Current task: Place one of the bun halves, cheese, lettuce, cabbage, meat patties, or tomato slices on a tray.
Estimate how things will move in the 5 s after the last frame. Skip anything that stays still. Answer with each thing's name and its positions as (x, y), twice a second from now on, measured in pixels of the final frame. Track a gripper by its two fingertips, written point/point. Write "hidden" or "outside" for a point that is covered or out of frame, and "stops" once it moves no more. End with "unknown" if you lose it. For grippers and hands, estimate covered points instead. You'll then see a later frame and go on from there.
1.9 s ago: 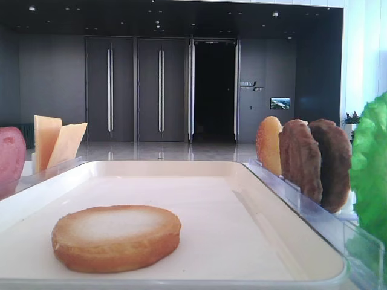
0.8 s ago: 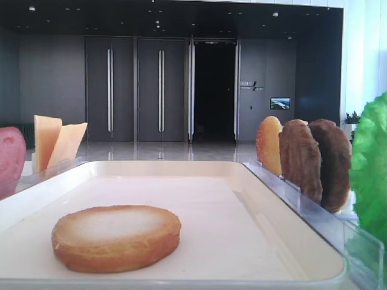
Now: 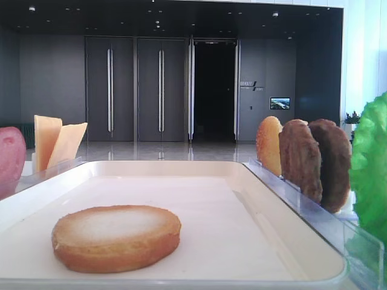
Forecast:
green lettuce leaf: (382, 176) (382, 176) (382, 176) (382, 176) (382, 176) (382, 176) (382, 176) (382, 176) (379, 171) (366, 149) (350, 120)
black robot gripper: outside outside outside outside outside outside outside outside (376, 89)/(385, 91) (364, 67)/(378, 69) (354, 48)/(372, 50)

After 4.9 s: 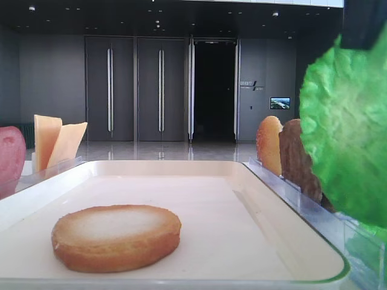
green lettuce leaf: (356, 130) (324, 64) (200, 35) (183, 41) (138, 68) (90, 114) (73, 138) (65, 144) (56, 150) (54, 163) (46, 163)
black robot gripper: (354, 48)/(372, 50) outside outside outside (145, 24)/(156, 43) (130, 45)/(142, 63) (113, 66)/(125, 83) (107, 72)/(117, 90) (100, 79)/(109, 96) (97, 93)/(107, 110) (92, 95)/(101, 112)

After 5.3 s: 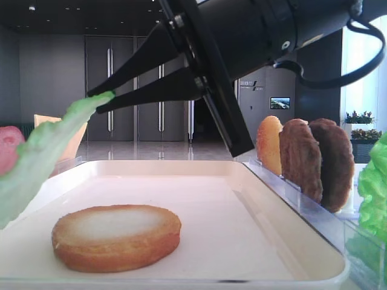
green lettuce leaf: (40, 161) (51, 172) (62, 182) (64, 182) (76, 180) (79, 183) (89, 187) (99, 191) (101, 192) (106, 197) (112, 208)
black robot gripper: (88, 94)/(97, 111) (95, 102)/(105, 118) (102, 110)/(112, 126) (106, 111)/(116, 127) (116, 115)/(126, 130) (118, 118)/(129, 134) (130, 126)/(141, 140) (142, 132)/(152, 146) (145, 136)/(156, 150) (144, 129)/(164, 154) (137, 105)/(178, 157)

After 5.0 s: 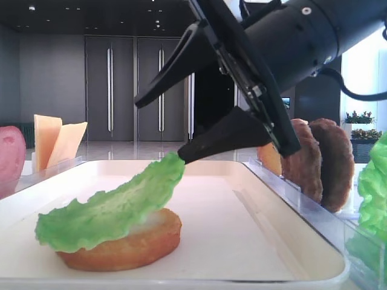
green lettuce leaf: (112, 208) (115, 214) (118, 219) stops
black robot gripper: (136, 103)/(180, 157) (195, 73)/(240, 111) (254, 43)/(301, 65) (333, 18)/(380, 23) outside outside outside outside outside outside outside

